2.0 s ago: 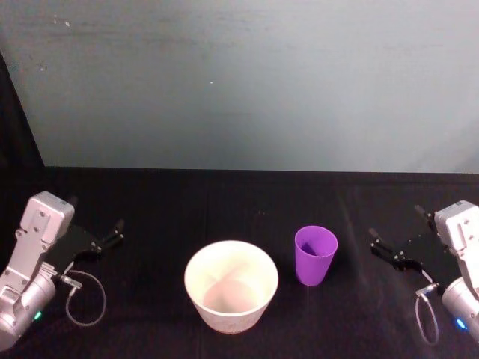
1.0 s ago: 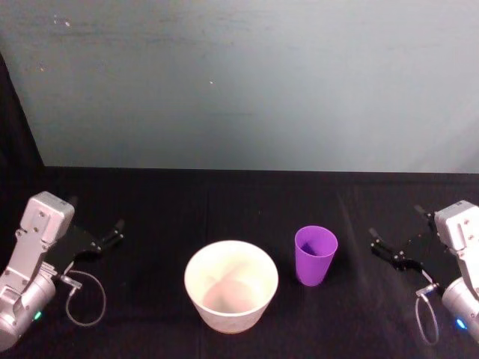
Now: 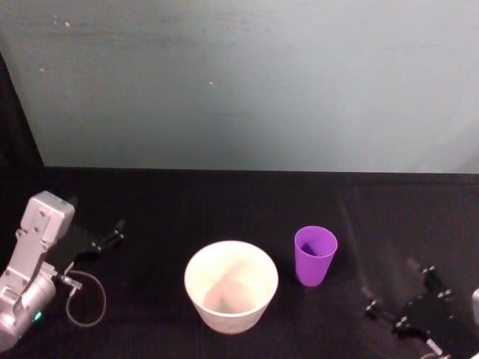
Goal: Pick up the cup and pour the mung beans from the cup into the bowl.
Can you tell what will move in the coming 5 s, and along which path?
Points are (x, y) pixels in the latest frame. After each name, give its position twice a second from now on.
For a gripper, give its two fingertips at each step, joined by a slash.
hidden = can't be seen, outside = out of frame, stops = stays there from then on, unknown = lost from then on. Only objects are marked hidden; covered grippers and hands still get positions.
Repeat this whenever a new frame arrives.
purple plastic cup: (314, 255) (314, 255) (314, 255) (314, 255) (314, 255) (314, 255) (314, 254) (314, 244) (326, 195) (347, 145) (355, 132)
robot's right gripper: (365, 294)/(407, 267) (329, 288)/(368, 264) (312, 269)/(350, 248) (301, 262)/(338, 242) (293, 257)/(329, 237) (294, 256)/(330, 236) (298, 253)/(325, 238) (297, 249)/(324, 234) (309, 188)/(337, 173) (332, 134)/(363, 118) (336, 128)/(367, 111)

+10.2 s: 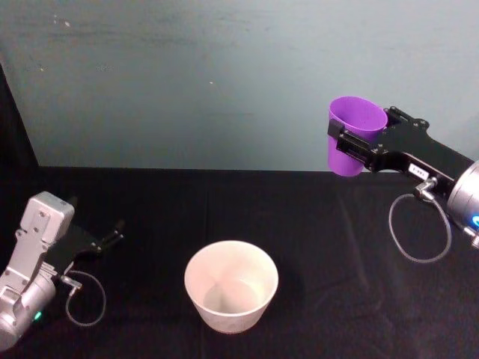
purple plastic cup: (353, 135) (353, 135) (353, 135) (353, 135) (347, 141) (324, 175) (299, 209) (286, 218) (277, 226) (282, 228) (281, 228)
mung beans: hidden hidden hidden hidden hidden hidden (308, 218) hidden hidden hidden (272, 240)
robot's right gripper: (335, 129)/(366, 113) (335, 129)/(366, 113) (335, 129)/(366, 113) (335, 129)/(366, 113) (329, 138)/(360, 120) (304, 187)/(332, 167) (286, 224)/(308, 192) (272, 235)/(286, 198) (266, 248)/(272, 210) (270, 252)/(267, 215) (268, 252)/(263, 216)

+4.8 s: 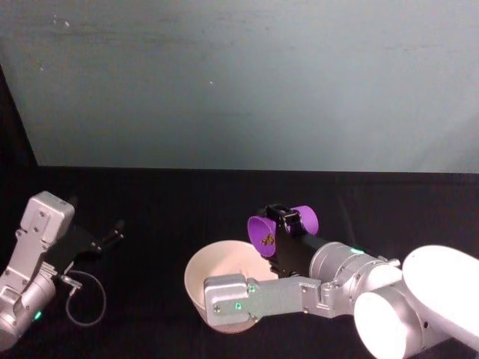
purple plastic cup: (281, 227) (280, 228) (281, 229) (279, 230) (278, 233) (278, 232) (278, 231) (301, 216) (318, 207) (322, 206) (322, 213)
mung beans: (273, 239) (270, 241) (266, 244) (257, 252) (236, 285) (233, 289) (230, 294) stops
robot's right gripper: (269, 252)/(265, 215) (268, 253)/(262, 217) (270, 254)/(261, 219) (270, 254)/(259, 221) (270, 257)/(257, 225) (274, 256)/(257, 227) (277, 256)/(254, 231) (289, 241)/(276, 209) (310, 224)/(327, 187) (305, 213)/(331, 187) (304, 213)/(331, 187)

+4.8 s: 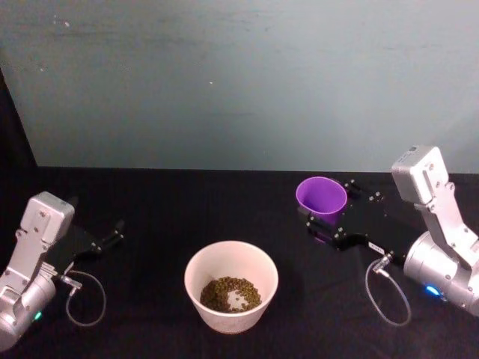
purple plastic cup: (321, 209) (322, 219) (322, 232) (318, 242) (314, 245) (313, 249) (313, 253) stops
robot's right gripper: (305, 213)/(331, 188) (302, 216)/(328, 191) (306, 237)/(331, 217) (302, 242)/(327, 225) (297, 248)/(321, 231) (297, 255)/(321, 239) (297, 255)/(321, 238) (297, 255)/(321, 238) (293, 259)/(326, 236) (295, 256)/(329, 233) (309, 225)/(346, 203)

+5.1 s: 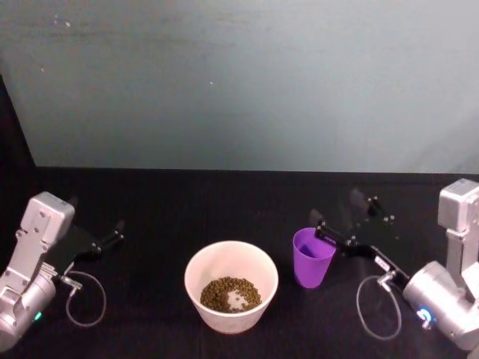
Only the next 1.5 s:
robot's right gripper: (317, 215)/(357, 195) (358, 210)/(405, 197) (376, 227)/(423, 217) (377, 227)/(424, 217)

